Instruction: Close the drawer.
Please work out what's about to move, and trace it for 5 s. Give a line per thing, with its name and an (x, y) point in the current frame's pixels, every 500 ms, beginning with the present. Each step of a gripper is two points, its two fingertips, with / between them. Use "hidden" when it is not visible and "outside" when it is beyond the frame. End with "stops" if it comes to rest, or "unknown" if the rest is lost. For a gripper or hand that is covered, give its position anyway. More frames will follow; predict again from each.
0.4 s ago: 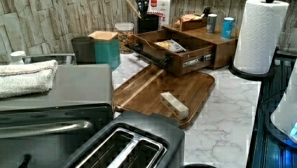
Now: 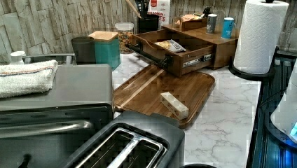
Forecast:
wooden drawer with black handle: (172, 51) (172, 51) (172, 51) (172, 51) (172, 51) (172, 51) (172, 51) (178, 49) (185, 47) (193, 44) (199, 42)
black robot gripper: outside outside outside (133, 55)/(135, 54) (132, 56)/(134, 55) (131, 56)/(134, 56) (131, 57)/(133, 57) (142, 56)/(145, 56) (154, 55)/(156, 55) (165, 53)/(168, 53) (172, 51)/(174, 51)

